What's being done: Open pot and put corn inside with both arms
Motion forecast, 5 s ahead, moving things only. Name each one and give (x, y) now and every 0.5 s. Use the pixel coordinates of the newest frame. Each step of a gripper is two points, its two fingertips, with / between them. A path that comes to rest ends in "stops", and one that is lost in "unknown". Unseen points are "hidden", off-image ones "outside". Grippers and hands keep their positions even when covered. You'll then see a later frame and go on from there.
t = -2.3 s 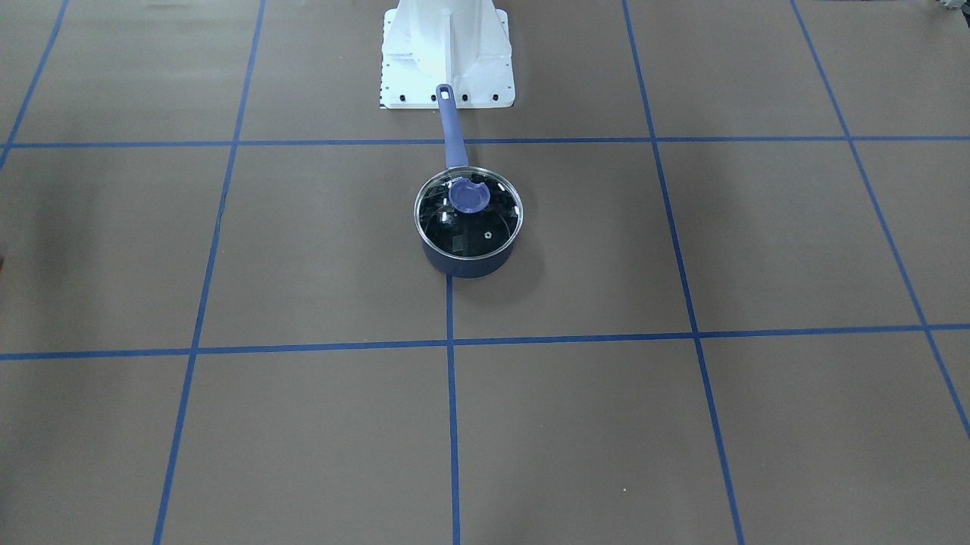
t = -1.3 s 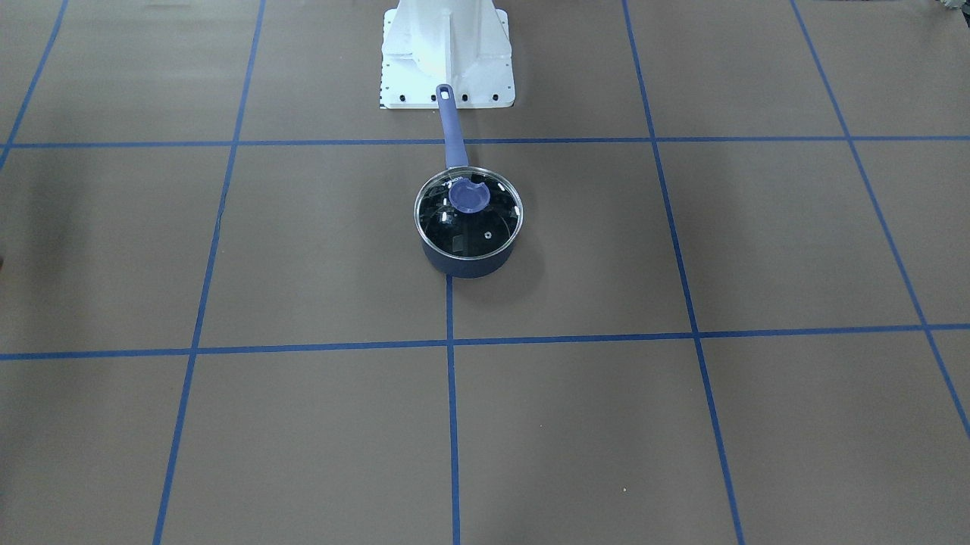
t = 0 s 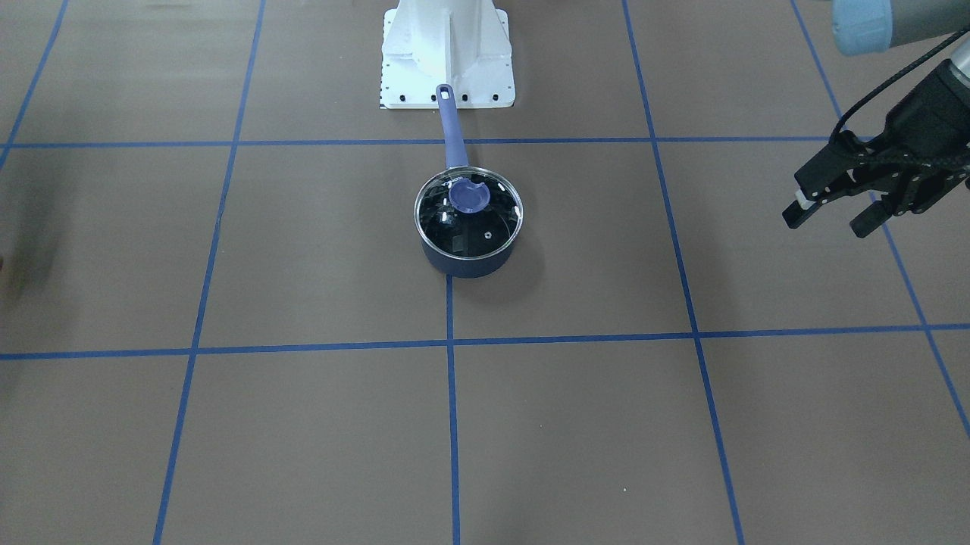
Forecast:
robot's left gripper: (854, 232)/(791, 222) (823, 231)/(760, 222) (808, 227)/(744, 219) (804, 222)/(740, 213) (804, 220)/(740, 211) (803, 218)/(740, 209) (802, 218)/(738, 209) (753, 219)/(690, 212) (643, 214)/(580, 207) (563, 193)/(504, 181) (520, 179)/(463, 167)

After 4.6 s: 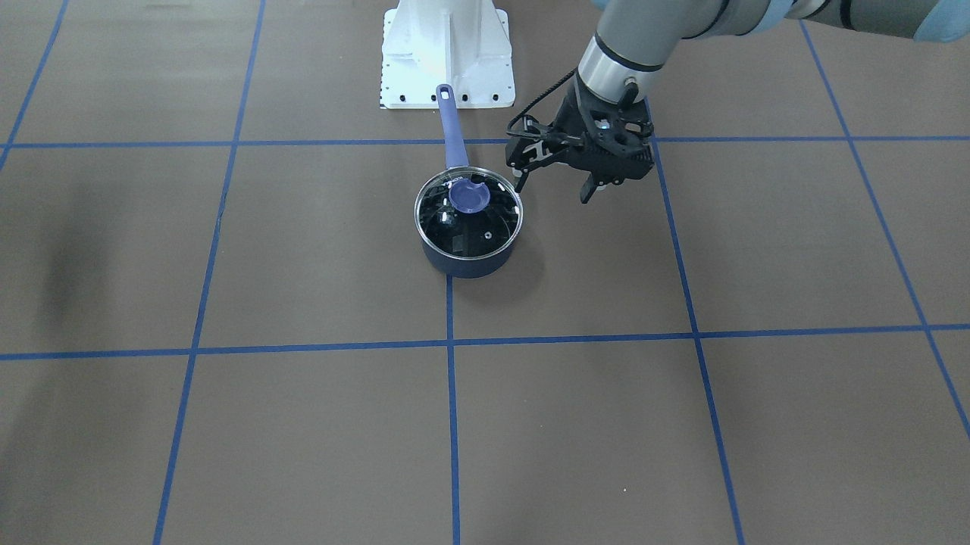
glass lid with blue knob: (468, 212) (468, 212) (468, 212) (468, 212) (468, 212) (468, 212) (470, 210) (472, 208) (490, 207) (570, 213) (650, 220)
robot's left gripper: (555, 189)/(496, 177) (517, 181)/(460, 168) (506, 195)/(450, 184) (498, 200)/(444, 189) (497, 206)/(444, 196) (492, 206)/(445, 197) (488, 207)/(449, 199) (487, 199)/(448, 190) (529, 193)/(489, 181) (604, 201)/(565, 187) (680, 215)/(642, 199)
robot's right gripper: outside outside outside outside outside outside outside outside outside (119, 340)/(92, 332) (232, 310)/(206, 301)

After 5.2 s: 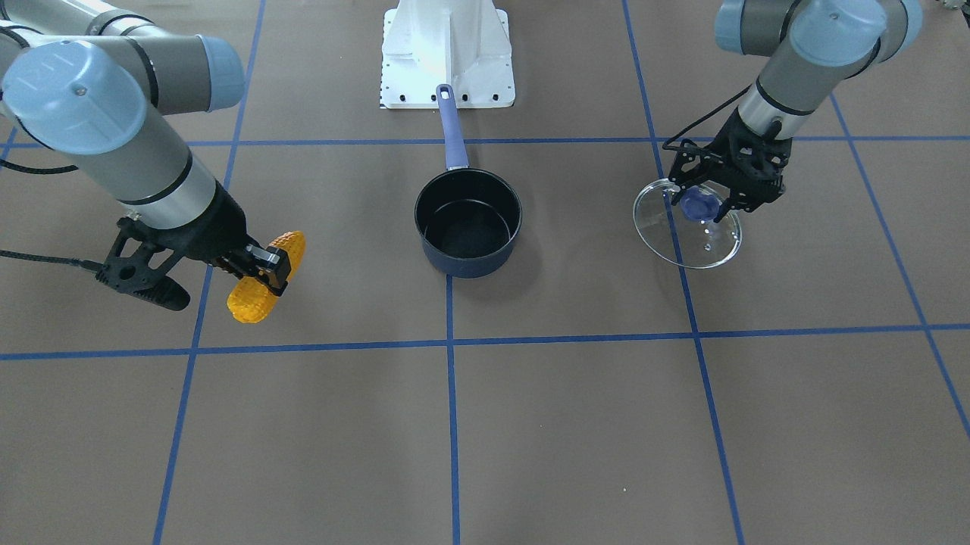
glass lid with blue knob: (688, 223) (708, 232) (728, 238) (748, 244) (760, 248) (766, 249) stops
yellow corn cob: (265, 279) (306, 264) (334, 254) (361, 243) (386, 230) (410, 214) (434, 199) (451, 201) (464, 216) stops
robot's left gripper: (710, 218)/(673, 203) (742, 234)/(707, 218) (770, 239)/(735, 223) (782, 244)/(747, 228) (794, 248)/(760, 233) (797, 249)/(763, 234) stops
robot's right gripper: (279, 293)/(253, 285) (340, 271)/(315, 263) (362, 262)/(337, 255) (387, 248)/(362, 242) (417, 229)/(393, 223) (437, 215)/(414, 209) (451, 202)/(429, 196) (461, 200)/(435, 195) (464, 212)/(435, 205) (474, 215)/(422, 202) (474, 215)/(421, 203)

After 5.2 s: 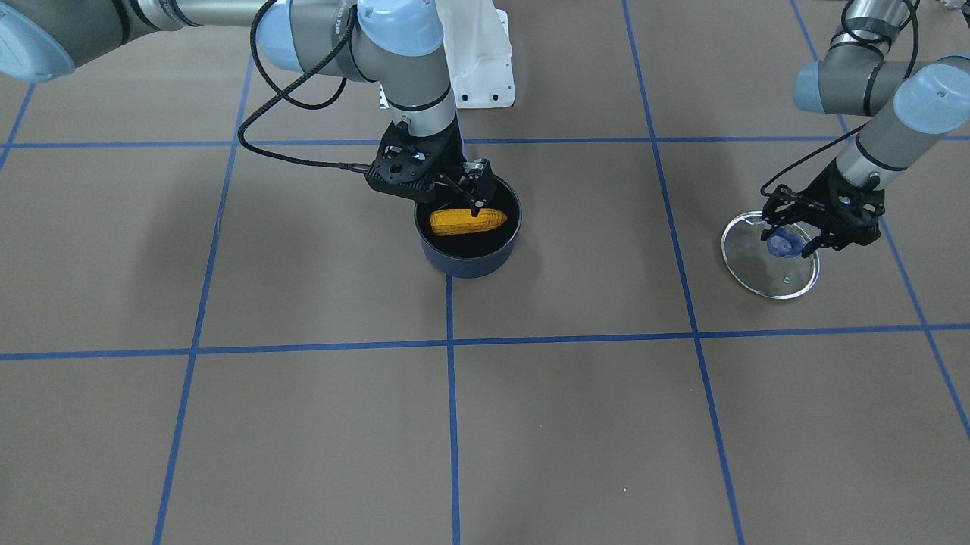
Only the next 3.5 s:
robot's left gripper: (801, 254)/(764, 238) (823, 254)/(775, 234) (888, 255)/(836, 231) outside/(940, 227) outside outside outside outside
robot's right gripper: (474, 216)/(421, 203) (457, 229)/(402, 217) (323, 286)/(259, 278) (122, 307)/(49, 312) outside outside outside outside

